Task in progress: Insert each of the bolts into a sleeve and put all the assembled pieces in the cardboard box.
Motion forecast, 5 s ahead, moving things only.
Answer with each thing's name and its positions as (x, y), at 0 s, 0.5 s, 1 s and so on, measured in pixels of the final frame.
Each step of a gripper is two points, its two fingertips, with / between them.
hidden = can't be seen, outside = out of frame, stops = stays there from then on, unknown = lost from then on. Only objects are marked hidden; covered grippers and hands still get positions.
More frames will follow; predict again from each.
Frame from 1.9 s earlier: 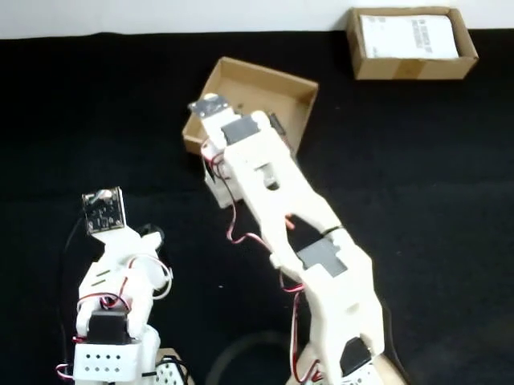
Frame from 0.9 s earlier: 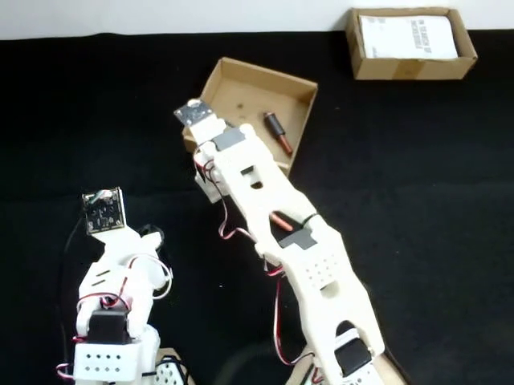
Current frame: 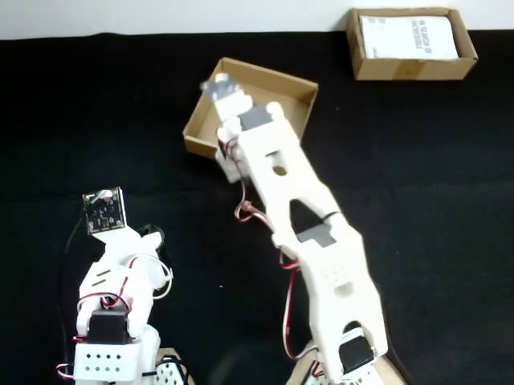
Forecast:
copper bolt: (266, 217) (266, 217) (266, 217) (266, 217) (266, 217) (269, 214) (271, 213) (272, 212) (264, 218) (257, 221) (248, 178)
black sleeve: hidden hidden hidden (394, 204) (403, 218) (397, 229) (395, 230) (394, 233) (394, 233) (392, 233) (349, 226)
left gripper: (142, 228)/(150, 225) (149, 227)/(157, 225) (158, 231)/(167, 230) (175, 230)/(187, 231) (223, 209)/(243, 218) (245, 198)/(267, 216) (247, 198)/(265, 210) (253, 197)/(269, 203) (246, 201)/(259, 200) (247, 202)/(258, 200) (242, 158)/(253, 158)
right gripper: (247, 166)/(260, 159) (280, 139)/(297, 133) (337, 174)/(354, 173) (384, 203)/(402, 208) (390, 213)/(409, 222) (385, 223)/(403, 232) (383, 225)/(402, 233) (381, 228)/(400, 236) (381, 228)/(400, 236) (380, 228)/(399, 235) (339, 225)/(357, 227)

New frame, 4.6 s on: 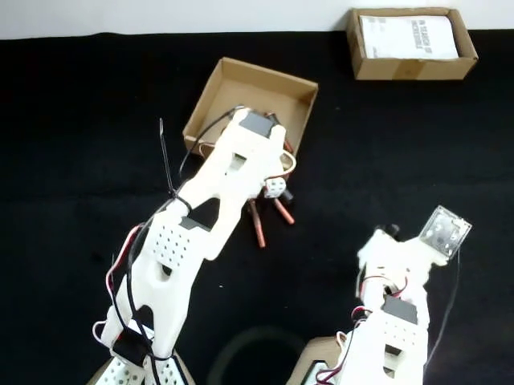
copper bolt: (256, 221) (247, 167) (243, 163) (239, 160) (258, 158) (273, 158) (276, 168) (278, 178) (272, 202) (277, 213) (315, 190)
black sleeve: (391, 233) (338, 224) (309, 215) (279, 205) (276, 208) (273, 210) (274, 212) (275, 213) (271, 213) (277, 215) (316, 194)
left gripper: (247, 202)/(258, 201) (241, 148)/(252, 148) (237, 150)/(249, 152) (234, 152)/(247, 156) (252, 149)/(267, 154) (268, 148)/(284, 155) (270, 159)/(286, 166) (272, 170)/(288, 176) (266, 198)/(281, 205) (240, 209)/(284, 238) (177, 239)/(189, 240)
right gripper: (379, 228)/(398, 235) (329, 225)/(347, 225) (298, 215)/(317, 214) (267, 206)/(288, 202) (264, 211)/(284, 207) (262, 215)/(281, 210) (263, 215)/(282, 211) (263, 216)/(283, 212) (261, 217)/(281, 212) (264, 213)/(286, 209) (300, 186)/(324, 187)

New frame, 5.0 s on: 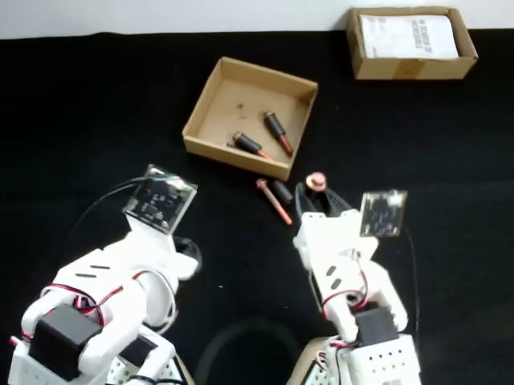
copper bolt: (315, 190) hidden hidden hidden hidden hidden (267, 143) stops
black sleeve: (316, 194) hidden hidden hidden hidden hidden (262, 139) stops
left gripper: (177, 239)/(189, 240) (173, 227)/(183, 227) (169, 216)/(178, 215) (165, 211)/(173, 209) (164, 210)/(172, 209) (164, 210)/(172, 209) (164, 210)/(172, 209) (164, 210)/(172, 209) (164, 211)/(172, 209) (164, 210)/(172, 209) (177, 229)/(185, 228)
right gripper: (300, 186)/(324, 187) (292, 157)/(312, 153) (284, 128)/(301, 120) (262, 139)/(277, 129) (257, 142)/(275, 132) (274, 163)/(295, 154) (283, 183)/(306, 175) (277, 194)/(299, 185) (280, 196)/(297, 188) (293, 163)/(309, 157) (316, 192)/(334, 189)

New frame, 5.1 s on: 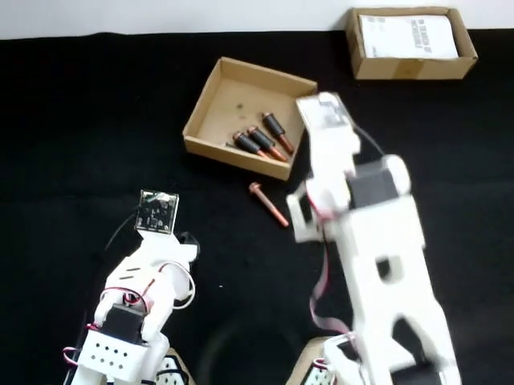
copper bolt: (268, 205) (268, 205) (268, 205) (268, 205) (271, 204) (267, 207) (270, 199) (273, 192) (285, 172) (287, 162) (286, 163)
black sleeve: hidden (364, 209) (380, 212) (390, 213) (390, 213) (388, 213) (347, 214) (306, 215) (289, 216) stops
left gripper: (181, 233)/(189, 233) (171, 226)/(184, 224) (214, 204)/(233, 203) (248, 191)/(269, 185) (251, 193)/(269, 185) (257, 189)/(268, 187) (264, 180)/(276, 179) (271, 170)/(284, 172) (284, 156)/(298, 160) stops
right gripper: (321, 201)/(339, 199) (353, 209)/(373, 211) (369, 208)/(388, 214) (378, 207)/(398, 217) (378, 207)/(398, 217) (376, 206)/(396, 216) (335, 209)/(355, 215) (294, 213)/(314, 214) (277, 214)/(298, 213) stops

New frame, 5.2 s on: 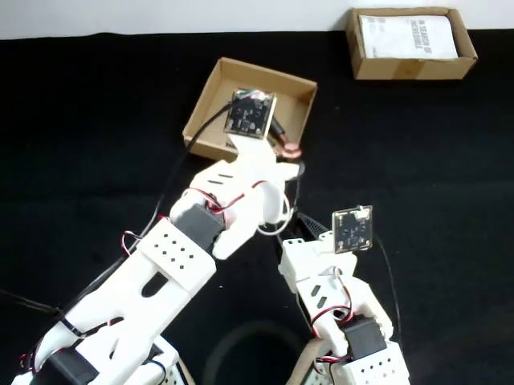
copper bolt: (288, 164) (283, 192) (293, 212) (317, 185) hidden hidden hidden hidden hidden (274, 136) (274, 136)
black sleeve: (289, 216) (287, 215) (294, 218) (317, 188) hidden hidden hidden hidden hidden (270, 131) (270, 131)
copper bolt with black sleeve: (278, 132) (278, 132) (278, 132) (278, 132) hidden hidden hidden hidden hidden (295, 126) (295, 126)
left gripper: (284, 156)/(300, 161) (277, 187)/(293, 193) (254, 216)/(296, 239) (162, 198)/(185, 206) (121, 191)/(130, 189) (124, 198)/(132, 196) (127, 206)/(135, 203) (128, 209)/(136, 207) (128, 210)/(136, 208) (130, 211)/(138, 209) (133, 213)/(141, 211)
right gripper: (277, 214)/(298, 213) (275, 215)/(295, 214) (281, 213)/(303, 214) (303, 180)/(327, 184) (302, 159)/(325, 161) (284, 149)/(304, 147) (266, 140)/(283, 132) (265, 126)/(283, 116) (276, 110)/(297, 99) (300, 99)/(322, 91) (345, 99)/(364, 96)

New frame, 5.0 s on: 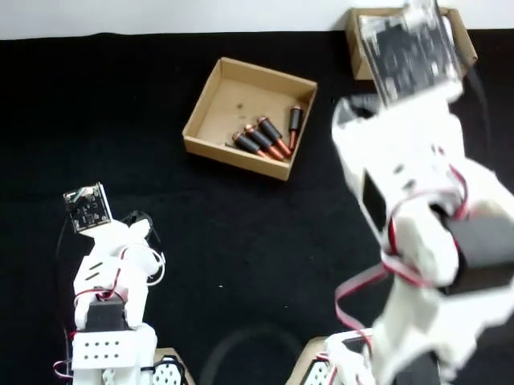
left gripper: (133, 213)/(141, 211) (136, 221)/(144, 220) (132, 227)/(141, 226) (132, 240)/(141, 239) (134, 239)/(143, 238) (137, 233)/(145, 232) (139, 228)/(148, 227) (139, 235)/(147, 234) (138, 241)/(147, 241) (138, 256)/(147, 256) (138, 268)/(147, 268)
right gripper: (345, 99)/(364, 96) (346, 167)/(357, 166) (330, 193)/(339, 194) (329, 194)/(336, 195) (329, 205)/(337, 206) (329, 221)/(338, 221) (329, 237)/(339, 237) (329, 236)/(338, 237) (328, 236)/(337, 237) (330, 250)/(338, 251) (331, 261)/(340, 261)

